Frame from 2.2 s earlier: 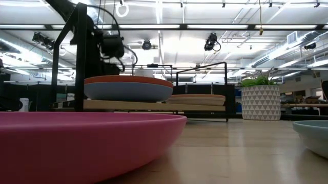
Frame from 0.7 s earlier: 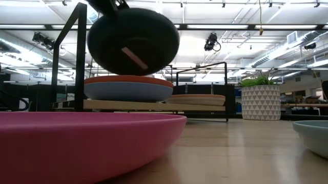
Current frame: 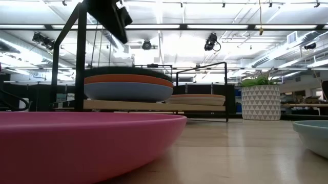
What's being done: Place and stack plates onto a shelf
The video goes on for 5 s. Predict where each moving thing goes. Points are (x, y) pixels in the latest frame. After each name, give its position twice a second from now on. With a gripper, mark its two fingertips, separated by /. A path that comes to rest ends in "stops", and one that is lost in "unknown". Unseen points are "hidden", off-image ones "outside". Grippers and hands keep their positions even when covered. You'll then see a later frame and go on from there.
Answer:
small peach plate: hidden hidden hidden hidden hidden hidden hidden hidden hidden (10, 26) (94, 10)
robot's left gripper: (126, 42)/(123, 39) (141, 31)/(135, 28) outside outside outside outside outside outside outside outside outside
robot's right gripper: outside (208, 2)/(206, 6) (224, 20)/(221, 26) (226, 28)/(223, 32) (216, 13)/(212, 15) (204, 9)/(202, 11) (202, 13)/(199, 14) (202, 11)/(199, 14) (202, 11)/(199, 13) (201, 10)/(199, 12) (202, 22)/(200, 24)

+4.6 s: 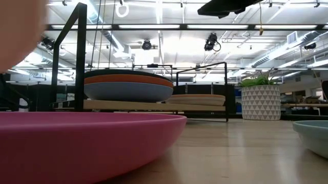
dark green plate: (129, 81) (129, 81) (129, 81) (129, 81) (129, 81) (129, 81) (129, 81) (128, 81) (124, 79) (120, 77) (120, 77)
small peach plate: (10, 26) (115, 6) (175, 19) (174, 48) (178, 67) (188, 77) (192, 85) (188, 90) (183, 91) (183, 93) (181, 96)
large blue plate: (128, 92) (128, 92) (128, 92) (128, 92) (128, 92) (128, 92) (128, 92) (128, 92) (124, 91) (121, 90) (121, 90)
large orange plate: (129, 85) (129, 85) (129, 85) (129, 85) (129, 85) (129, 85) (129, 85) (128, 85) (124, 84) (120, 83) (120, 83)
stack of small beige plates: (195, 100) (195, 100) (195, 100) (195, 100) (195, 100) (195, 100) (194, 100) (187, 100) (181, 100) stops
robot's left gripper: outside outside outside (145, 47)/(145, 47) (157, 68)/(157, 68) (165, 83)/(165, 83) (175, 90)/(175, 91) (170, 95)/(169, 95) (165, 96)/(165, 97) (166, 85)/(163, 85) (181, 70)/(178, 70)
robot's right gripper: (201, 10)/(199, 12) (206, 28)/(204, 30) (227, 25)/(225, 28) (230, 15)/(228, 19) (227, 16)/(226, 19) (227, 14)/(225, 18) stops

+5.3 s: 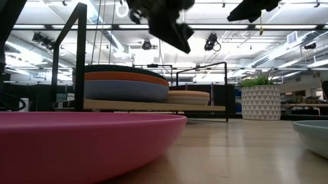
large pink plate: (79, 146) (79, 146) (79, 146) (79, 146) (80, 141) (79, 144) (85, 128) (124, 50) (163, 7) (145, 29) (126, 52)
robot's left gripper: (189, 51)/(184, 48) outside outside outside outside outside outside outside outside (180, 25)/(181, 24) (154, 41)/(156, 40)
robot's right gripper: (230, 16)/(228, 20) (231, 18)/(228, 21) (231, 18)/(228, 21) (228, 13)/(225, 16) (230, 9)/(226, 13) (231, 8)/(227, 12) (230, 6)/(226, 10) (230, 5)/(226, 9) (229, 5)/(225, 8) (232, 4)/(229, 8) (233, 3)/(229, 8)

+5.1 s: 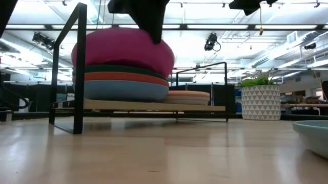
large pink plate: (122, 56) (121, 74) stops
small pale green plate: (319, 137) (319, 137) (319, 137) (319, 137) hidden hidden (322, 121) (296, 41) (278, 19) (245, 36) (212, 52)
robot's left gripper: (153, 44)/(156, 43) (160, 43)/(167, 37) outside outside outside outside outside (208, 0)/(199, 7) (221, 9)/(207, 22) (219, 16)/(211, 24) (198, 37)/(193, 39)
robot's right gripper: (234, 3)/(230, 7) (235, 4)/(230, 9) outside/(253, 4) outside/(316, 29) outside outside outside (262, 67)/(261, 67) (243, 52)/(242, 53) (233, 50)/(233, 50) (221, 27)/(218, 33)

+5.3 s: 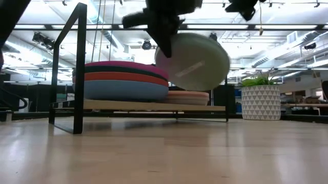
small pale green plate: (192, 62) (181, 68) (181, 81) (180, 94) stops
robot's left gripper: (172, 55)/(170, 56) (169, 62)/(168, 63) (170, 74)/(169, 75) (172, 78)/(168, 82) (175, 28)/(173, 24) (168, 14)/(165, 9) outside outside (94, 2)/outside (88, 20)/(83, 15) (78, 24)/(71, 18)
robot's right gripper: (228, 2)/(225, 11) outside/(231, 5) (235, 5)/(232, 13) (235, 5)/(232, 13) (236, 11)/(232, 18) (245, 15)/(241, 20) (252, 26)/(248, 31) (254, 34)/(250, 39) (257, 44)/(253, 48) (258, 41)/(254, 46) (259, 38)/(254, 43)

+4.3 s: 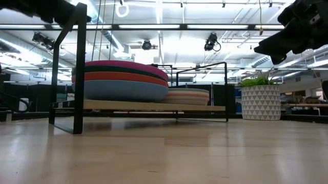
robot's left gripper: (91, 17)/(87, 12) (81, 23)/(75, 18) (79, 27)/(72, 22) stops
robot's right gripper: (258, 46)/(254, 50) (259, 39)/(255, 44) (257, 36)/(253, 40) (257, 35)/(253, 39) (255, 26)/(252, 26) (255, 23)/(252, 25) (257, 55)/(252, 58) stops

